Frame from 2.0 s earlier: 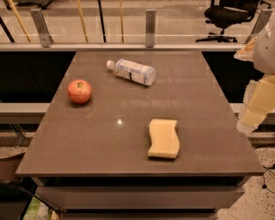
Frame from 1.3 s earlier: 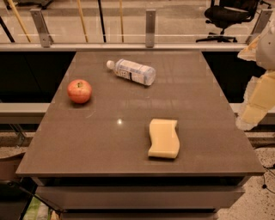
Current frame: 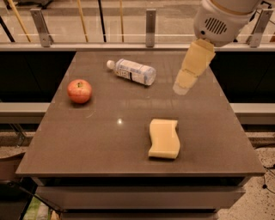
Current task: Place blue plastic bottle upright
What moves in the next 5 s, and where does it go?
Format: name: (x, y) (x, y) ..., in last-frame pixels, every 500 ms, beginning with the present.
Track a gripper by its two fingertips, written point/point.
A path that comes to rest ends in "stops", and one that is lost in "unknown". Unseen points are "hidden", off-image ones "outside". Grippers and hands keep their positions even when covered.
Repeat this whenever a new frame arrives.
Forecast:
robot gripper: (179, 92)/(193, 50) (170, 86)/(186, 48) (162, 80)/(179, 46) (155, 69)/(173, 37) (149, 61)/(170, 34) (142, 62)/(168, 36) (133, 64)/(162, 39) (129, 68)/(158, 44) (125, 73)/(153, 48) (122, 76)/(150, 52) (121, 79)/(147, 56)

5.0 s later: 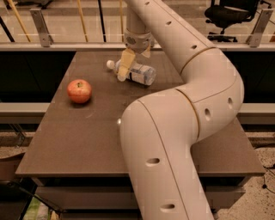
clear blue plastic bottle: (132, 72) (132, 72) (132, 72) (132, 72) (131, 72) (133, 70) (136, 65) (139, 58) (141, 52) (138, 44) (135, 37)
robot gripper: (121, 79)/(147, 56) (119, 80)/(144, 58) (119, 80)/(141, 59) (121, 78)/(137, 61) (122, 77)/(133, 63) (123, 75)/(134, 62) (126, 70)/(137, 57) (129, 64)/(139, 51) (131, 57)/(141, 44) (128, 50)/(137, 37) (125, 43)/(135, 31)

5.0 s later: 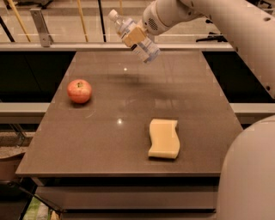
clear blue plastic bottle: (135, 37) (136, 38) (136, 38) (134, 38) (131, 39) (131, 44) (131, 49) stops
robot gripper: (125, 43)/(135, 31) (126, 43)/(135, 31) (127, 43)/(135, 31) (124, 42)/(132, 32) (121, 43)/(130, 34) (121, 47)/(131, 38) (122, 51)/(131, 43) stops

